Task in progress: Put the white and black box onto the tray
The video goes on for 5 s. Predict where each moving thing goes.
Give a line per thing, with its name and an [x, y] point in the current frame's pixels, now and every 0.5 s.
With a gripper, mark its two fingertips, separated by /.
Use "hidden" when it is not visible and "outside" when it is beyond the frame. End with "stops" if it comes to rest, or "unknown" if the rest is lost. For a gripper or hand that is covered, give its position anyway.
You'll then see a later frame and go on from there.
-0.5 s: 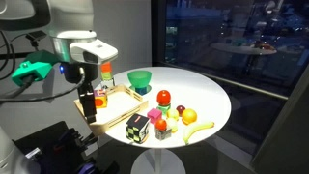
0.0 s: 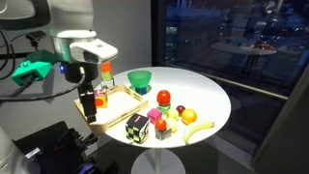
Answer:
black and white checkered cube: [138, 128] [138, 128] [138, 128] [138, 128] [138, 128] [138, 129] [139, 129] [139, 130] [139, 129] [132, 119] [124, 105]
robot gripper: [91, 121]/[93, 112] [105, 119]/[107, 109] [118, 116]/[121, 106] [127, 116]/[131, 106] [133, 118]/[137, 108] [135, 124]/[139, 113] [137, 129]/[142, 118] [140, 135]/[144, 123] [138, 130]/[141, 124] [131, 120]/[134, 114] [122, 106]/[125, 101]

